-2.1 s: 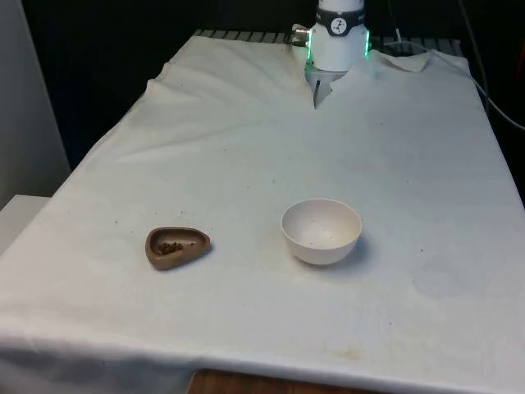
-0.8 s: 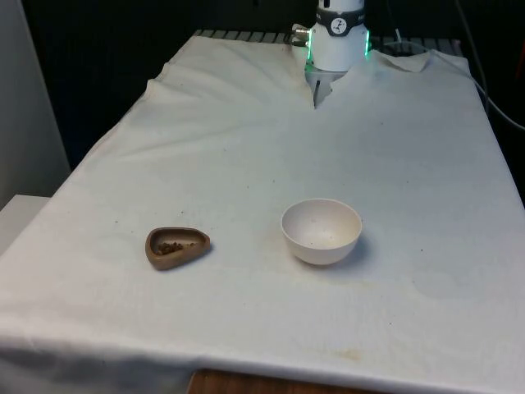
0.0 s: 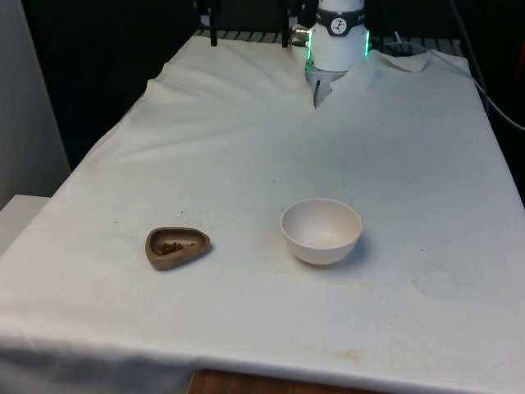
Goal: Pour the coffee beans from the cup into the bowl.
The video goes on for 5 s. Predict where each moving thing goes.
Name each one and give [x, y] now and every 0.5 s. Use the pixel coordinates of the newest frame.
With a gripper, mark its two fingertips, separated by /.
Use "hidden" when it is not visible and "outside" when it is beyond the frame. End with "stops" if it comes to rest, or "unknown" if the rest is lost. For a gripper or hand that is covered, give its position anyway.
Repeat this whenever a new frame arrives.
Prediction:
black robot gripper: [214, 45]/[285, 47] [198, 79]/[270, 79] [182, 116]/[253, 112] [157, 149]/[227, 148] [148, 176]/[216, 174] [139, 202]/[207, 198] [138, 213]/[203, 206] [137, 223]/[200, 213] [138, 229]/[201, 219] [136, 236]/[199, 226] [126, 239]/[189, 230]

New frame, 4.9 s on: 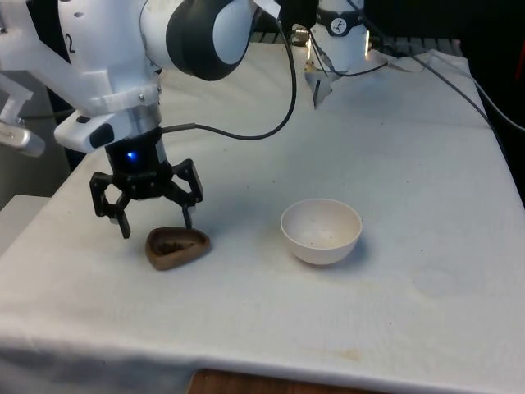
black robot gripper: [126, 237]/[189, 228] [126, 246]/[188, 237] [117, 248]/[181, 242] [110, 241]/[175, 236] [101, 241]/[167, 237] [92, 240]/[159, 238] [92, 240]/[158, 238] [101, 245]/[166, 239] [107, 247]/[171, 239] [111, 250]/[174, 242] [112, 248]/[174, 238]

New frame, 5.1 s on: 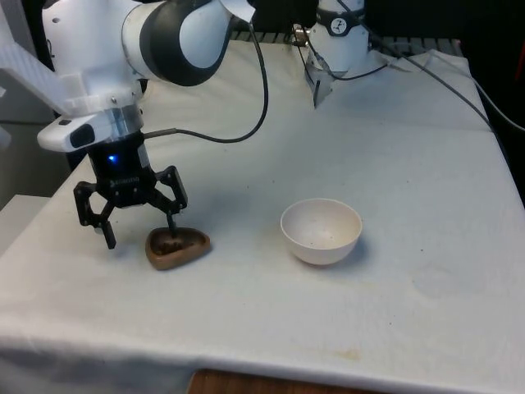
black robot gripper: [112, 248]/[174, 236] [114, 247]/[176, 235] [119, 247]/[180, 233] [121, 246]/[181, 232] [121, 246]/[181, 231] [123, 248]/[183, 234] [122, 249]/[182, 235] [119, 249]/[181, 235] [122, 251]/[182, 238] [126, 252]/[181, 241] [138, 250]/[167, 243]

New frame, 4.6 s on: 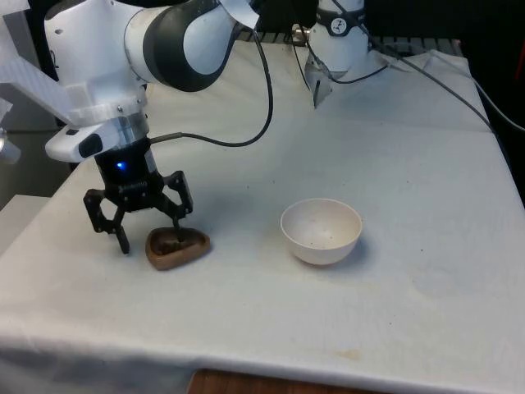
brown wooden cup: [176, 247] [177, 243] [177, 228] [175, 206] [177, 194] [183, 185] [189, 177] [193, 170] [200, 168] [208, 168] [217, 168]
black robot gripper: [126, 253]/[180, 241] [140, 249]/[163, 243] [144, 235]/[155, 231] [141, 215]/[153, 211] [143, 203]/[155, 198] [149, 195]/[160, 189] [154, 187]/[165, 181] [158, 180]/[169, 173] [164, 177]/[176, 171] [174, 178]/[185, 172] [183, 178]/[194, 172]

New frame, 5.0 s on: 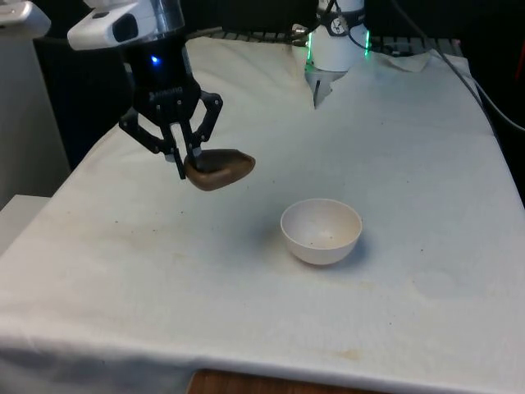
brown wooden cup: [217, 168] [221, 164] [223, 148] [224, 115] [228, 102] [237, 117] [246, 133] [253, 149] [255, 161] [256, 164] [263, 167]
black robot gripper: [183, 178]/[194, 172] [186, 174]/[197, 168] [187, 158]/[199, 152] [187, 125]/[199, 119] [191, 112]/[204, 106] [201, 127]/[213, 122] [211, 143]/[222, 138] [219, 158]/[230, 153] [221, 169]/[232, 164] [221, 170]/[233, 166] [228, 173]/[240, 169]

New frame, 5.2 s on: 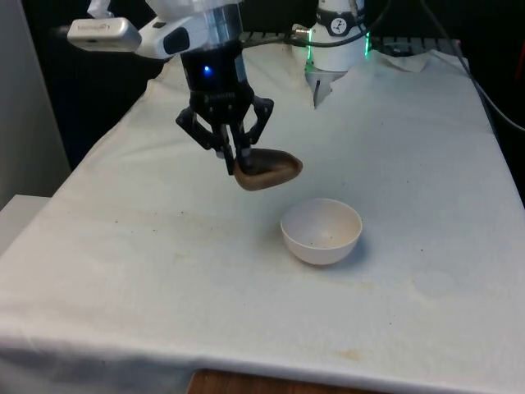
brown wooden cup: [266, 168] [271, 172] [267, 174] [270, 175] [273, 177] [274, 179] [272, 182] [269, 183] [273, 182] [281, 181] [289, 180]
black robot gripper: [231, 174]/[243, 171] [235, 176]/[247, 173] [232, 176]/[243, 173] [235, 175]/[247, 173] [239, 175]/[252, 174] [240, 176]/[252, 175] [238, 176]/[251, 176] [236, 174]/[249, 175] [241, 170]/[254, 173] [251, 166]/[264, 171] [260, 163]/[273, 169]

